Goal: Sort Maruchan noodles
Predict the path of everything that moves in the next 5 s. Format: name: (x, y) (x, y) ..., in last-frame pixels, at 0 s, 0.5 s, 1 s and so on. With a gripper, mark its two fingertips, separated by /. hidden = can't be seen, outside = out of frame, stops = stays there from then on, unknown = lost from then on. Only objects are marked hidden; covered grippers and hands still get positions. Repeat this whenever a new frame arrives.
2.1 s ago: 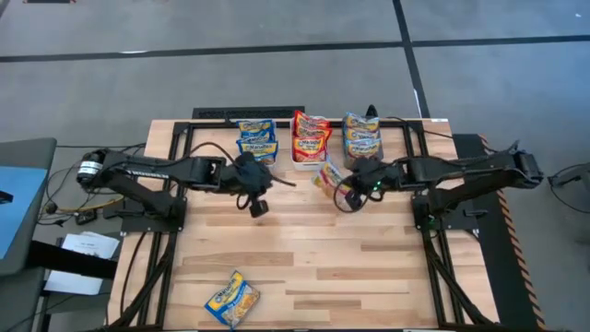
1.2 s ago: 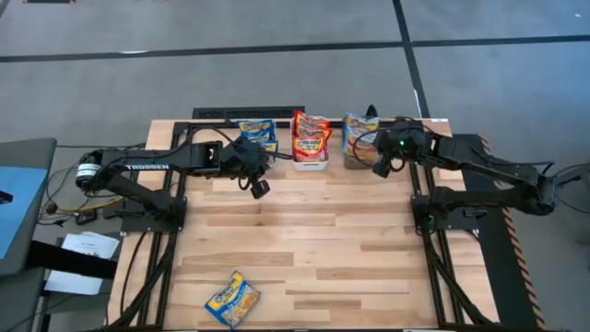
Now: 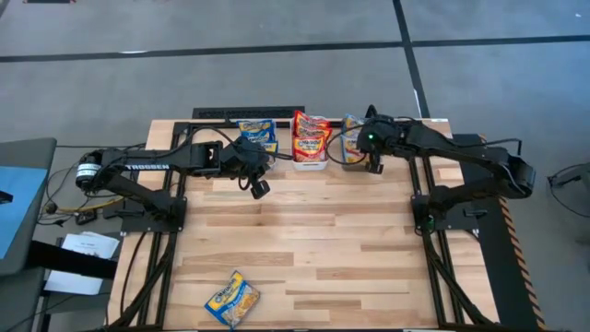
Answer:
robot's right gripper: (366, 143)/(367, 143) (367, 145)/(368, 142) (368, 147)/(370, 141) (370, 145)/(372, 139) (373, 148)/(377, 138) (379, 144)/(383, 133) (366, 158)/(372, 148) (362, 167)/(366, 158) (362, 168)/(367, 159) (359, 160)/(363, 154) (358, 166)/(362, 160)

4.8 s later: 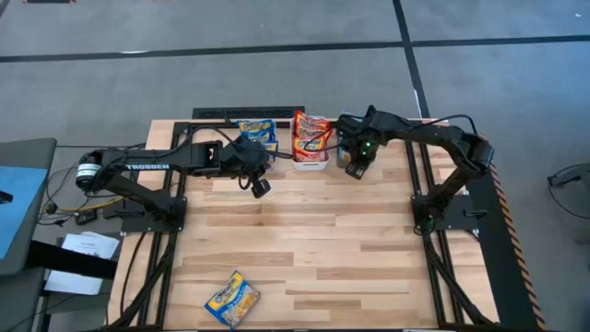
robot's left gripper: (270, 165)/(270, 165) (270, 165)/(270, 165) (270, 165)/(270, 165) (270, 165)/(270, 165) (268, 164)/(268, 164) (248, 178)/(248, 178) (240, 207)/(240, 207) (227, 236)/(227, 236) (228, 240)/(230, 248) (228, 269)/(231, 278) (225, 286)/(228, 295)
robot's right gripper: (358, 167)/(362, 161) (354, 159)/(358, 153) (354, 160)/(358, 154) (351, 162)/(356, 156) (353, 161)/(358, 155) (358, 174)/(362, 168) (369, 192)/(373, 186) (360, 210)/(364, 203) (356, 230)/(359, 223) (349, 249)/(352, 242) (344, 264)/(346, 256)

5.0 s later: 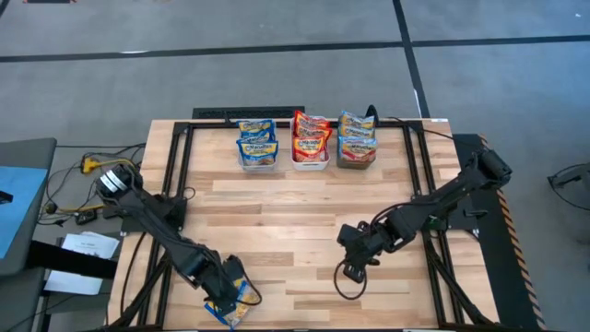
blue and yellow noodle packet: (232, 300) (232, 300) (240, 300) (250, 296) (267, 272) (276, 251) (280, 245) (281, 244) (283, 245) stops
robot's left gripper: (225, 286)/(228, 295) (225, 286)/(229, 296) (237, 297)/(239, 303) (248, 290)/(248, 290) (267, 264)/(267, 264) (277, 240)/(277, 240) (283, 236)/(283, 236) (284, 236)/(284, 236) (285, 236)/(285, 236) (290, 236)/(290, 236) (290, 236)/(290, 236)
robot's right gripper: (344, 264)/(346, 256) (342, 268)/(345, 261) (342, 268)/(345, 260) (339, 263)/(342, 256) (324, 249)/(326, 241) (326, 251)/(328, 244) (323, 227)/(326, 219) (333, 205)/(335, 197) (320, 215)/(320, 209) (314, 226)/(312, 216) (305, 230)/(305, 217)

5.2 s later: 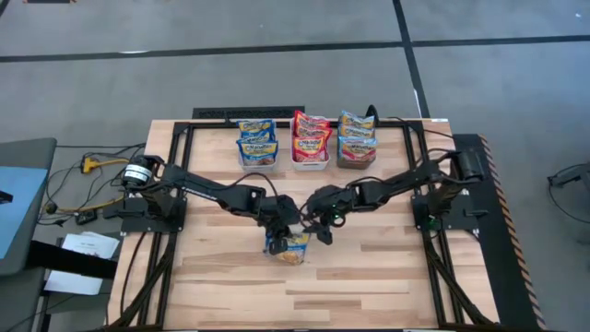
robot's left gripper: (292, 236)/(292, 236) (293, 235)/(293, 235) (298, 232)/(298, 232) (299, 227)/(299, 227) (299, 226)/(300, 229) (290, 221)/(291, 227) (286, 224)/(287, 230) (285, 226)/(284, 232) stops
robot's right gripper: (303, 231)/(303, 219) (301, 237)/(301, 227) (301, 238)/(302, 228) (303, 233)/(303, 233) (303, 233)/(303, 233) (300, 238)/(300, 238) (301, 239)/(301, 239) (299, 234)/(299, 233) (299, 233)/(299, 233) (294, 228)/(294, 228) (296, 229)/(295, 226)

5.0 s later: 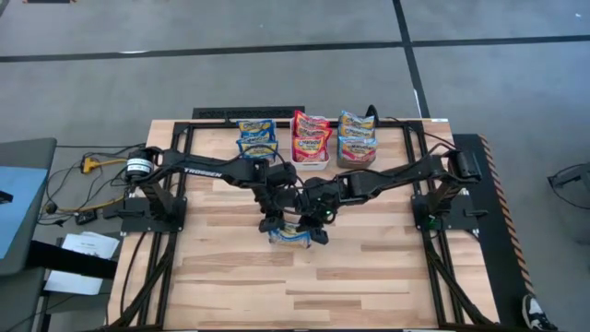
robot's left gripper: (284, 229)/(284, 229) (279, 228)/(279, 228) (279, 227)/(279, 227) (279, 227)/(278, 232) (278, 229)/(276, 235) (278, 230)/(276, 235) (281, 228)/(280, 234) (283, 227)/(281, 233) (282, 221)/(282, 227) (280, 226)/(279, 232) (280, 218)/(279, 228)
robot's right gripper: (296, 230)/(295, 226) (302, 227)/(302, 218) (304, 227)/(304, 219) (300, 226)/(299, 214) (299, 230)/(297, 217) (300, 231)/(298, 218) (299, 232)/(296, 219) (296, 237)/(295, 229) (296, 236)/(296, 235) (297, 231)/(297, 230) (297, 228)/(297, 227)

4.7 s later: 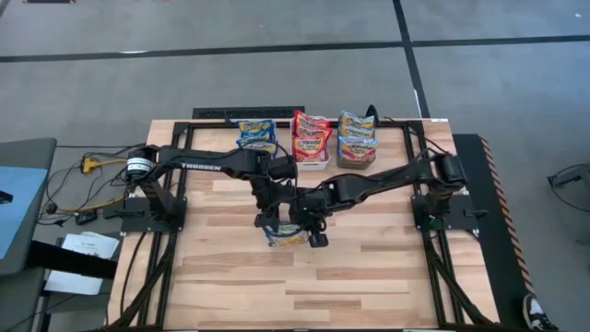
blue and yellow noodle packet: (286, 234) (285, 230) (283, 224) (281, 224) (282, 225) (277, 223) (270, 214) (264, 184) (258, 160) (256, 150) (257, 151)
robot's left gripper: (279, 222)/(278, 230) (281, 215)/(280, 226) (279, 218)/(278, 228) (280, 219)/(278, 229) (280, 224)/(278, 228) (277, 225)/(277, 229) (269, 218)/(269, 220) (258, 188)/(258, 191) (250, 154)/(249, 157) (246, 149)/(246, 152) (254, 151)/(253, 154)
robot's right gripper: (298, 231)/(297, 230) (297, 226)/(297, 225) (297, 225)/(296, 224) (292, 219)/(292, 217) (292, 216)/(291, 215) (294, 221)/(293, 212) (308, 218)/(307, 205) (319, 195)/(320, 184) (323, 170)/(325, 159) stops

